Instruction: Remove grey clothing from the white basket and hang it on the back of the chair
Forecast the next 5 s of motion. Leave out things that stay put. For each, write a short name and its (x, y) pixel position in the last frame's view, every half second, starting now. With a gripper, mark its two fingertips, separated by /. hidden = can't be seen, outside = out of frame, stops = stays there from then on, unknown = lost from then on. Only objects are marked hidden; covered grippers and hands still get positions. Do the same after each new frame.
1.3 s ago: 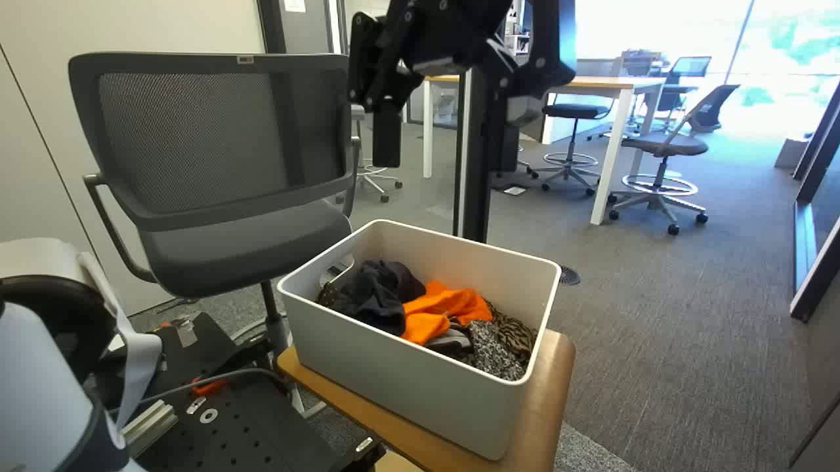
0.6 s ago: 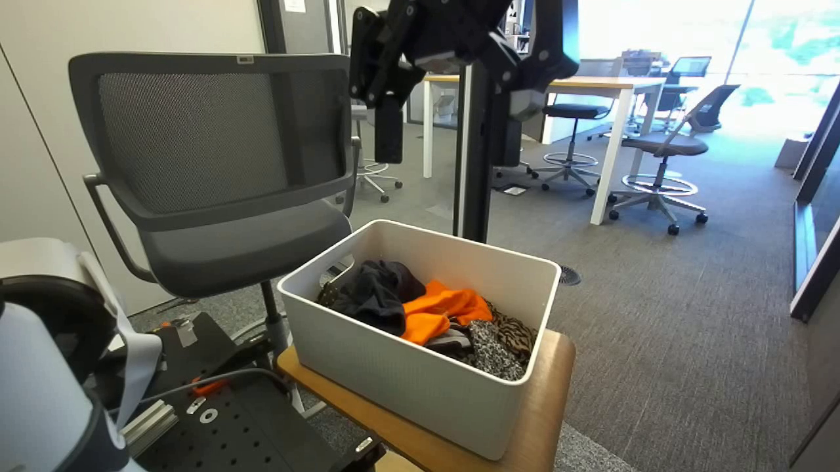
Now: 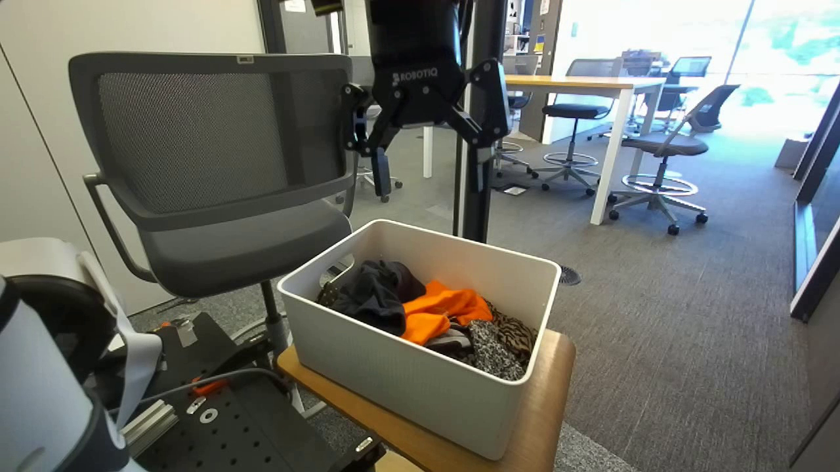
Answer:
dark grey garment: (381, 296) (381, 296) (381, 296) (381, 296) (381, 299) (381, 303) (382, 306) (381, 306) (381, 298) (383, 271) (330, 191)
gripper: (478, 188)/(391, 194) (455, 220)/(387, 224) (431, 264)/(372, 267) (418, 289)/(364, 291) (413, 307)/(363, 307) (410, 317)/(360, 315) (398, 324)/(371, 323) (383, 326)/(379, 326) (381, 309)/(376, 309) (373, 227)/(367, 227) (326, 131)/(318, 131)

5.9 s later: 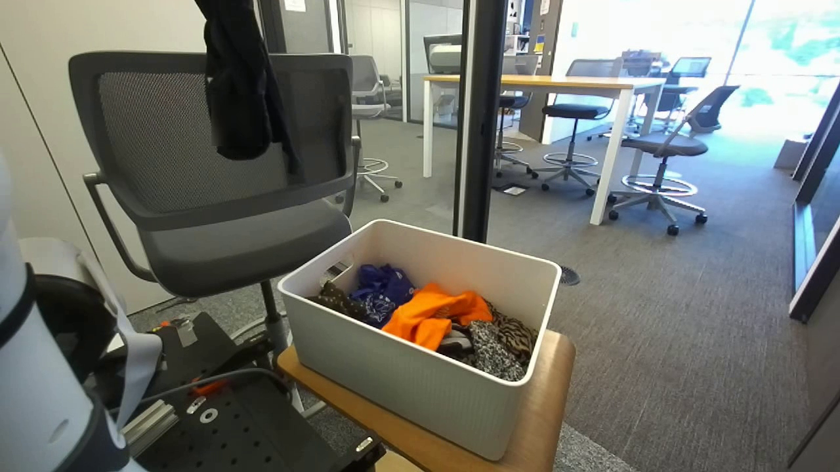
dark grey garment: (244, 73) (214, 81) (171, 76) (159, 54) (183, 50) (217, 50) (236, 60) (256, 69) (261, 72) stops
gripper: (230, 3)/(223, 4) (195, 33)/(188, 34) (207, 83)/(201, 84) (229, 100)/(223, 100) (239, 88)/(233, 88) (249, 77)/(244, 77) (266, 63)/(234, 63) (280, 38)/(230, 36) outside outside outside

